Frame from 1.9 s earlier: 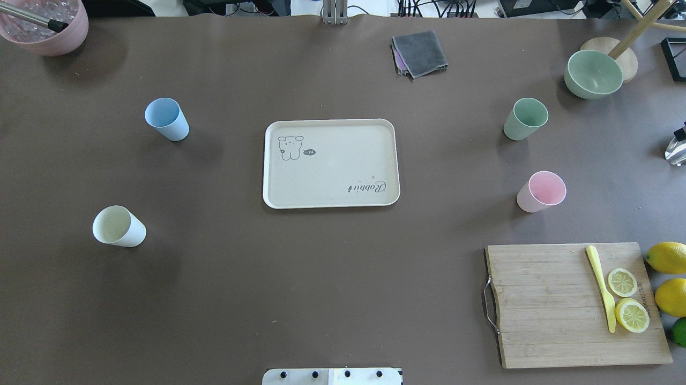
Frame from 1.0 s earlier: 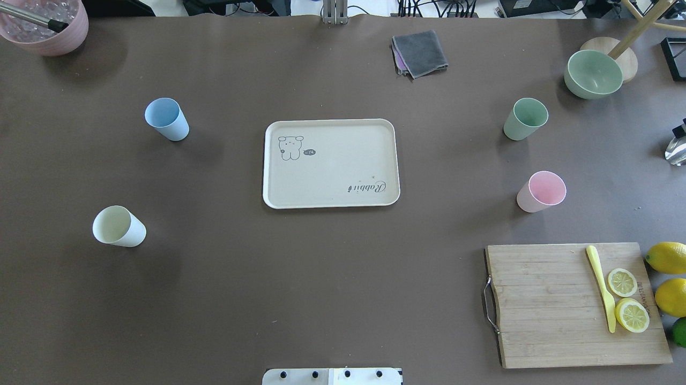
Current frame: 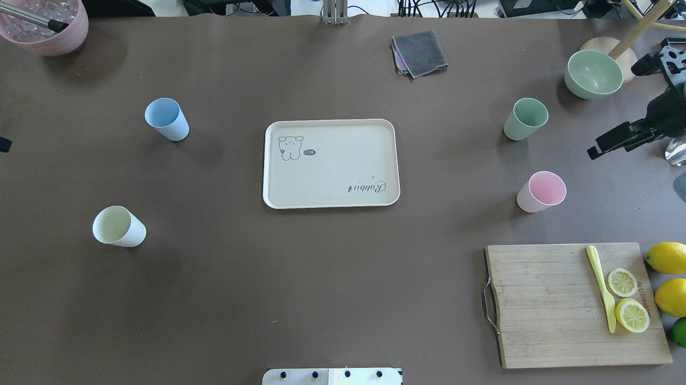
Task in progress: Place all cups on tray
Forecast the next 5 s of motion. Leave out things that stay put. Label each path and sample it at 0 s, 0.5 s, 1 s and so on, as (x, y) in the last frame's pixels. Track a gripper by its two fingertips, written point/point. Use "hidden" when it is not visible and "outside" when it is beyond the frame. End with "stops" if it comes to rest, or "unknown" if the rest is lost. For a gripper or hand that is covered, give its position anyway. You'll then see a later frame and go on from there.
pink cup: (541, 191) (541, 191) (541, 191) (541, 191) (512, 176) (459, 160) (424, 154) (409, 160) (395, 167) (384, 171) (383, 171)
cream cup: (119, 227) (119, 227) (119, 227) (119, 227) (119, 227) (119, 227) (124, 225) (134, 220) (144, 215) (223, 169) (258, 157)
robot's left gripper: (14, 148)/(45, 154) (29, 151)/(59, 157) (30, 150)/(60, 156) (41, 158)/(73, 162) (69, 177)/(101, 182) (96, 198)/(127, 205) (112, 210)/(138, 217) (123, 217)/(142, 222) (160, 205)/(161, 206) (221, 169)/(222, 169) (264, 161)/(265, 161)
robot's right gripper: (594, 154)/(630, 145) (565, 175)/(600, 166) (555, 187)/(586, 180) (557, 192)/(570, 189) (533, 174)/(534, 174) (469, 151)/(470, 151) (434, 152)/(435, 152) (421, 161)/(422, 161) (411, 167)/(412, 167) (399, 168)/(408, 167) (442, 135)/(476, 135)

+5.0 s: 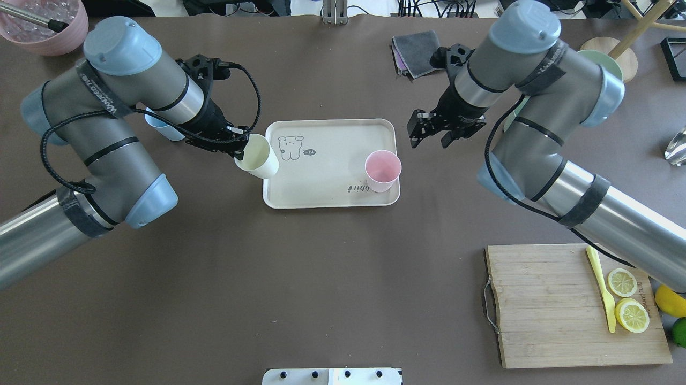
cream cup: (257, 156) (272, 165) (281, 170) stops
green cup: (525, 119) (525, 119) (525, 119) (526, 119) (508, 121) (459, 126) (411, 130) (382, 139) (373, 147) stops
blue cup: (167, 119) hidden hidden hidden (167, 119) (167, 119) (167, 119) (167, 119) (189, 105) (230, 102) (271, 127)
robot's left gripper: (263, 160)/(264, 160) (274, 168)/(282, 168) (258, 163)/(293, 161) (253, 158)/(288, 157) (192, 118)/(226, 120) (138, 104)/(170, 109) (142, 110)/(172, 114) (156, 116)/(179, 119) (190, 105)/(191, 105) (238, 103)/(239, 103) (275, 125)/(276, 124)
robot's right gripper: (439, 137)/(471, 136) (507, 117)/(545, 117) (536, 113)/(571, 111) (542, 120)/(566, 118) (539, 118)/(541, 117) (482, 112)/(484, 112) (426, 128)/(427, 128) (398, 146)/(400, 146) (392, 154)/(394, 154) (389, 127)/(417, 130) (438, 102)/(476, 105)

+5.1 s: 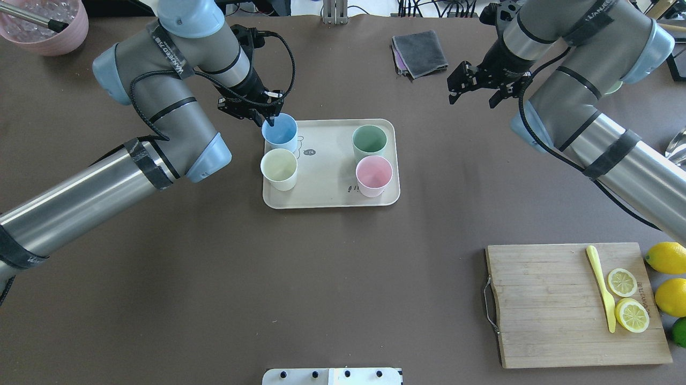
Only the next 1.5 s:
robot's left gripper: (276, 125)/(279, 125) (200, 106)/(230, 106) (110, 104)/(141, 110) (28, 109)/(59, 120)
robot's right gripper: (450, 103)/(487, 106) (488, 106)/(526, 107) (544, 110)/(582, 107) (626, 112)/(665, 105)

